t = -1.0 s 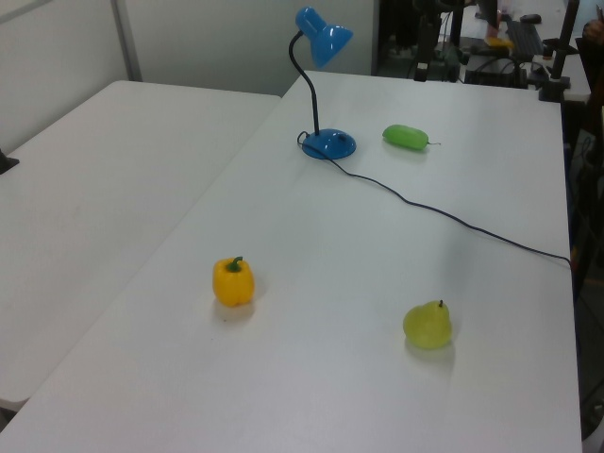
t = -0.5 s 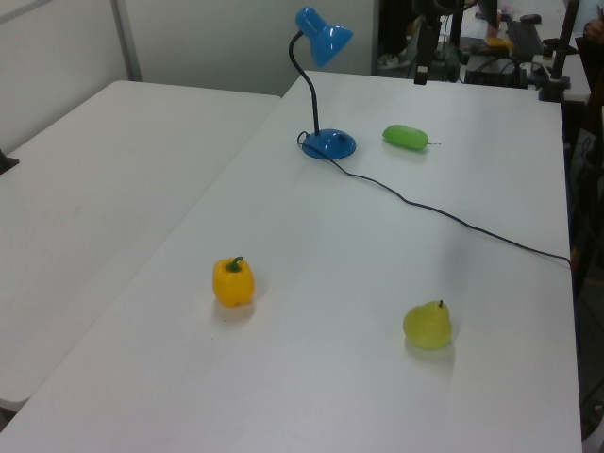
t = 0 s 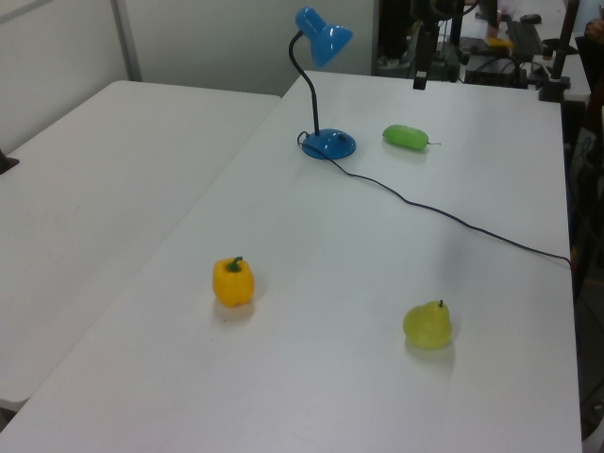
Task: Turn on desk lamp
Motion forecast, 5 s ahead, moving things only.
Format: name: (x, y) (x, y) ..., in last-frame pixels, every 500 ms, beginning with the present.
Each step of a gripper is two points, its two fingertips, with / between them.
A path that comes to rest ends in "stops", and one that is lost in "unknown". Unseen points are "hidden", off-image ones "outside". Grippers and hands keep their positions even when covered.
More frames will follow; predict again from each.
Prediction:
gripper: (423, 71)/(419, 88) (421, 81)/(419, 89) (422, 87)/(422, 88) (430, 89)/(430, 90) (410, 105)/(410, 105) (382, 110)/(382, 110) (358, 122)/(358, 122) (347, 122)/(347, 123) (341, 130)/(341, 130) stops

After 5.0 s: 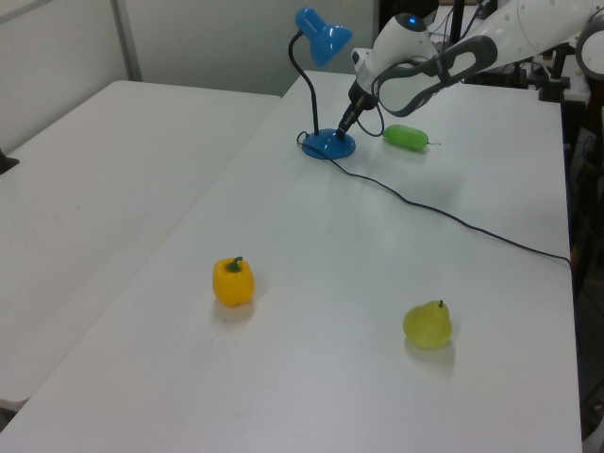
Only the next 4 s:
gripper: (340, 134)/(340, 134) (339, 134)/(339, 134) (337, 125)/(337, 125) (353, 129)/(353, 129) (393, 124)/(391, 129) (448, 67)/(440, 81) (476, 41)/(465, 55) (447, 43)/(435, 55) (430, 50)/(420, 62)

